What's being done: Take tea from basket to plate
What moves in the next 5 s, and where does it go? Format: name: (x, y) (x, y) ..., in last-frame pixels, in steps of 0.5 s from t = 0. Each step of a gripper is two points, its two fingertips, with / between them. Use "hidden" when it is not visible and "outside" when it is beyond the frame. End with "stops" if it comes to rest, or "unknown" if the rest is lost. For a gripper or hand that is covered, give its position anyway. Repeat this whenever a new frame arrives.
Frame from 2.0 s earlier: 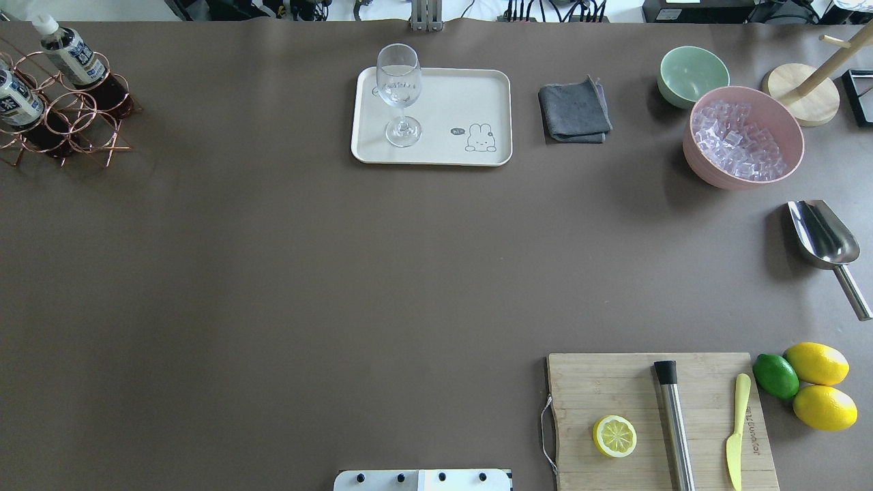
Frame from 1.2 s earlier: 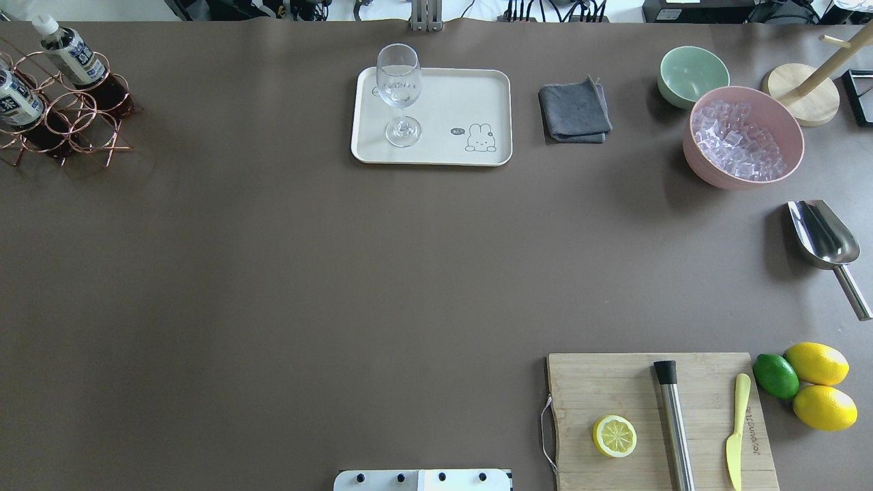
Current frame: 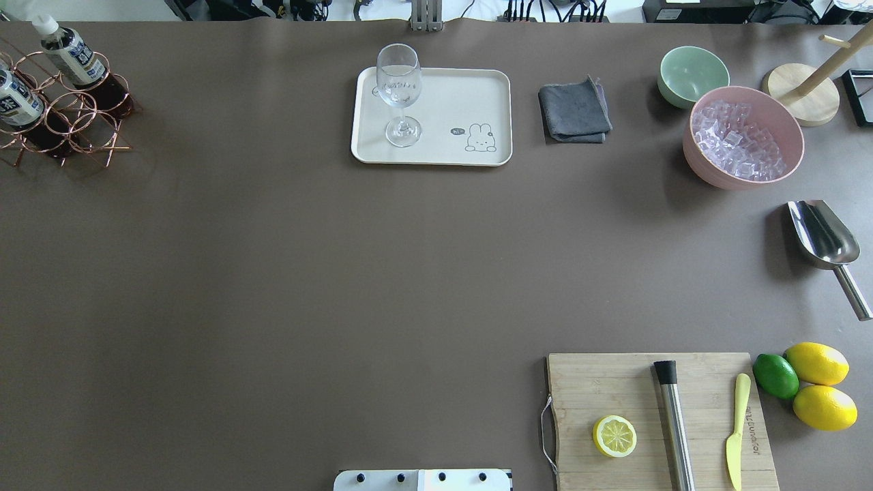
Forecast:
copper wire basket: (49, 109) (49, 109) (49, 109) (49, 109) (49, 109) (49, 109) (49, 109) (49, 109) (48, 111) (84, 144) (134, 190)
tea bottle with white cap: (83, 68) (83, 68) (83, 68) (83, 68) (83, 68) (83, 68) (83, 68) (83, 68) (81, 71) (125, 103) (188, 146)
tea bottle with white cap: (25, 109) (25, 109) (25, 109) (25, 109) (25, 109) (25, 109) (25, 109) (24, 109) (24, 112) (64, 150) (120, 202)
robot's right gripper: outside (868, 204)/outside (760, 191)/(785, 171) (698, 188)/(717, 162) (635, 160)/(654, 131) (607, 154)/(619, 112) (586, 166)/(595, 123) (556, 156)/(575, 119) (520, 169)/(535, 125) (509, 207)/(514, 153) (532, 218)/(533, 164)

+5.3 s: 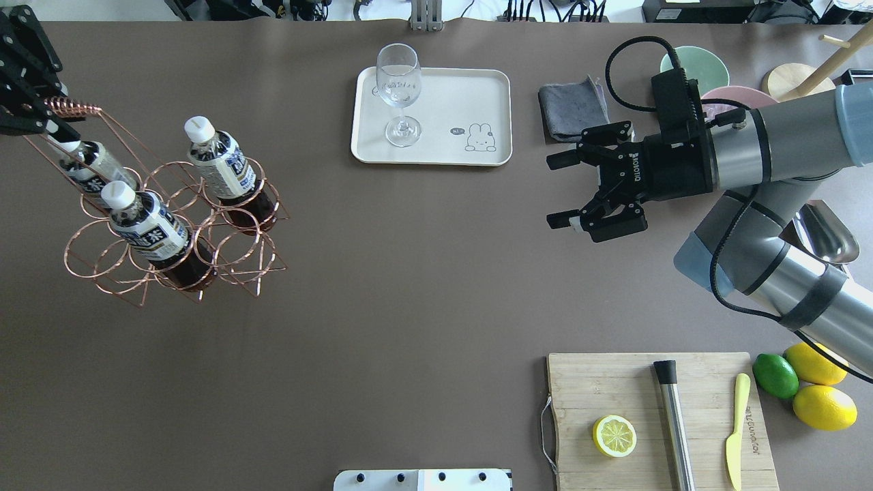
copper wire basket: (169, 221) (246, 249) (322, 277) (396, 303) (424, 312) (416, 299) stops
tea bottle with white cap: (232, 176) (307, 203) (383, 231) (455, 257) (477, 274) (472, 261) (472, 267) (469, 266) (471, 274) stops
tea bottle with white cap: (160, 237) (238, 267) (316, 296) (392, 324) (420, 335) (414, 321) (413, 324) (412, 328) stops
tea bottle with white cap: (104, 180) (178, 208) (252, 236) (324, 263) (356, 279) (356, 262) (356, 269) stops
robot's left gripper: (87, 143)/(92, 127) (240, 223)/(244, 206) (332, 251)/(334, 232) (374, 266)/(375, 247) (404, 272)/(405, 255) (418, 288)/(419, 271) (420, 298)/(421, 282) (410, 283)/(411, 267) (408, 276)/(408, 260) stops
robot's right gripper: (549, 220)/(548, 165) (572, 220)/(570, 164) (580, 214)/(578, 158) (586, 213)/(584, 156) (587, 212)/(585, 154) (587, 212)/(585, 155) (579, 217)/(576, 158) (569, 220)/(565, 160) (551, 227)/(548, 167) (522, 252)/(520, 192) (500, 271)/(500, 210)

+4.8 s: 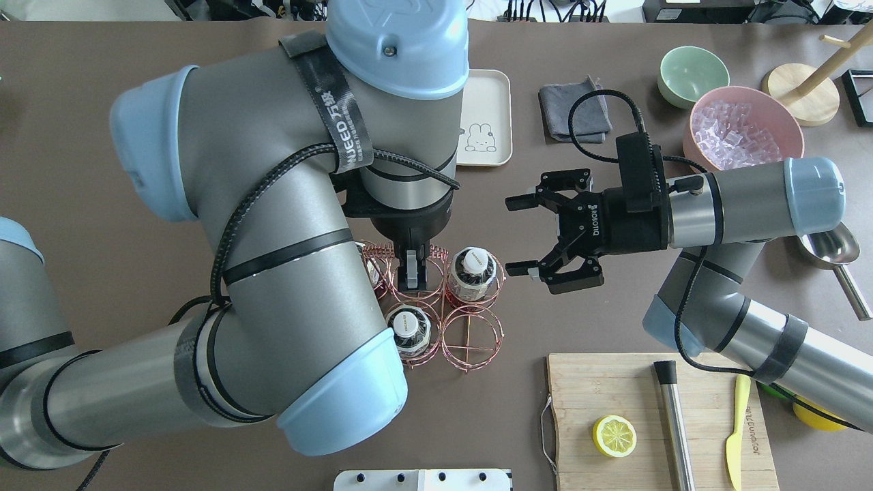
tea bottle with white cap: (472, 277) (472, 277) (472, 277) (472, 277) (473, 277) (473, 276) (475, 273) (479, 264) (484, 247) (500, 205) (513, 161)
robot's right gripper: (506, 267)/(505, 206) (484, 284)/(486, 221) (468, 302)/(471, 239) (464, 298)/(468, 241) (462, 285)/(464, 250) (464, 276)/(466, 249) (465, 270)/(467, 248) (472, 256)/(473, 233) (469, 249)/(470, 223) (483, 205)/(484, 178) (505, 134)/(507, 108)

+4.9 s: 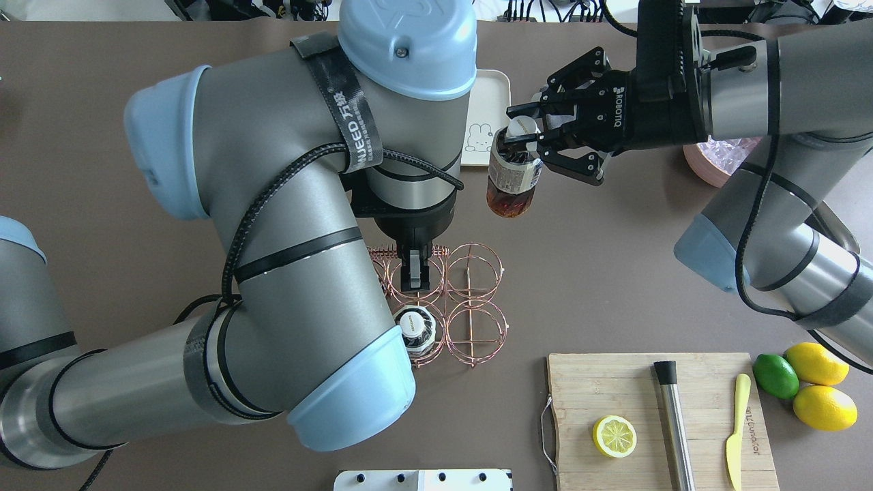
copper wire basket: (417, 301) (413, 300) (404, 289) (308, 224) (174, 170) (53, 167) (32, 119) (12, 104) (22, 99) (41, 105) (57, 115)
tea bottle with white cap: (514, 168) (505, 121) (499, 90) (491, 79) (479, 80) (467, 96) (464, 100) stops
tea bottle with white cap: (415, 329) (408, 328) (390, 320) (289, 255) (149, 198) (16, 193) (10, 149) (3, 139) (11, 127) (22, 118) (28, 118)
tea bottle with white cap: hidden hidden (342, 259) (242, 195) (111, 135) (11, 136) (3, 103) hidden hidden hidden hidden
robot's left gripper: (413, 275)/(413, 260) (405, 277)/(406, 262) (355, 249)/(358, 233) (225, 161)/(231, 146) (40, 86)/(51, 73) outside outside outside outside outside outside
robot's right gripper: (506, 142)/(508, 116) (483, 82)/(488, 59) (484, 59)/(490, 39) (483, 32)/(492, 15) (471, 39)/(482, 25) (460, 56)/(470, 43) (456, 65)/(466, 51) (449, 66)/(461, 49) (443, 76)/(472, 35) (484, 61)/(507, 18) (607, 83)/(617, 51)

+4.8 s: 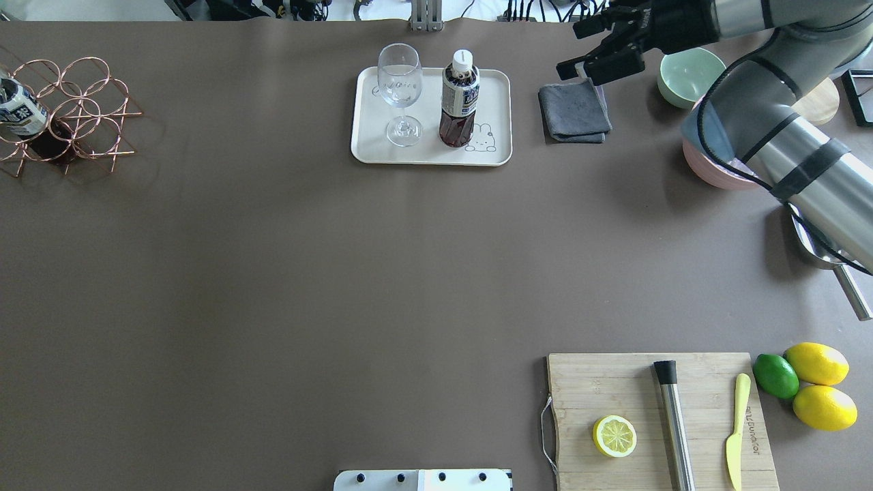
robot's right gripper: (556, 71)/(571, 32) (682, 111)/(686, 87) (748, 166)/(754, 148) (808, 195)/(818, 183) (824, 204)/(843, 209) (826, 184)/(853, 188) outside outside outside outside outside

